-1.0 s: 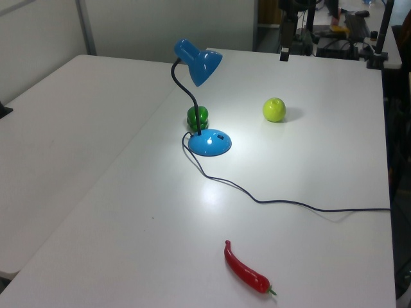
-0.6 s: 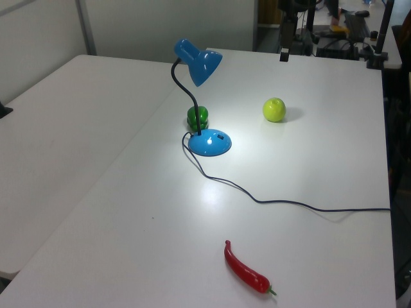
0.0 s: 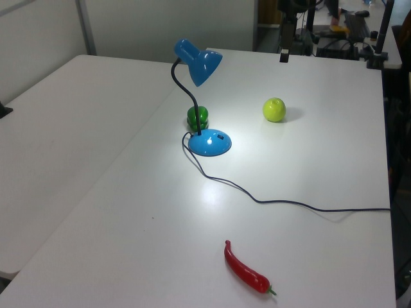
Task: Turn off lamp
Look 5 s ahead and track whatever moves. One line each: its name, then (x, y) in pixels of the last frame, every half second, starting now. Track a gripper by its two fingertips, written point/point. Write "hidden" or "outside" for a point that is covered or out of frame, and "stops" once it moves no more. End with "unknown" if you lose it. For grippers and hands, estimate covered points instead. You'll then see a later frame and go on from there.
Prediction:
gripper: (286, 50)/(283, 61) (283, 57)/(282, 62) (283, 61)/(283, 61) (282, 63)/(282, 63) (284, 74)/(284, 74) (286, 97)/(286, 97) (279, 116)/(279, 116) (267, 125)/(267, 125) (252, 131)/(252, 131) (237, 133)/(237, 133) (232, 133)/(232, 133)

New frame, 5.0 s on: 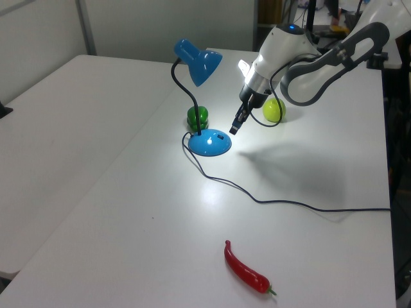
gripper: (232, 133)/(232, 133) (229, 136)/(228, 136) (225, 136)/(225, 136) (222, 136)/(221, 136) (222, 137)/(222, 137) (223, 138)/(223, 138) (233, 137)/(233, 137) (254, 123)/(253, 124) (279, 85)/(272, 96) (289, 52)/(278, 62) (282, 44)/(275, 54)

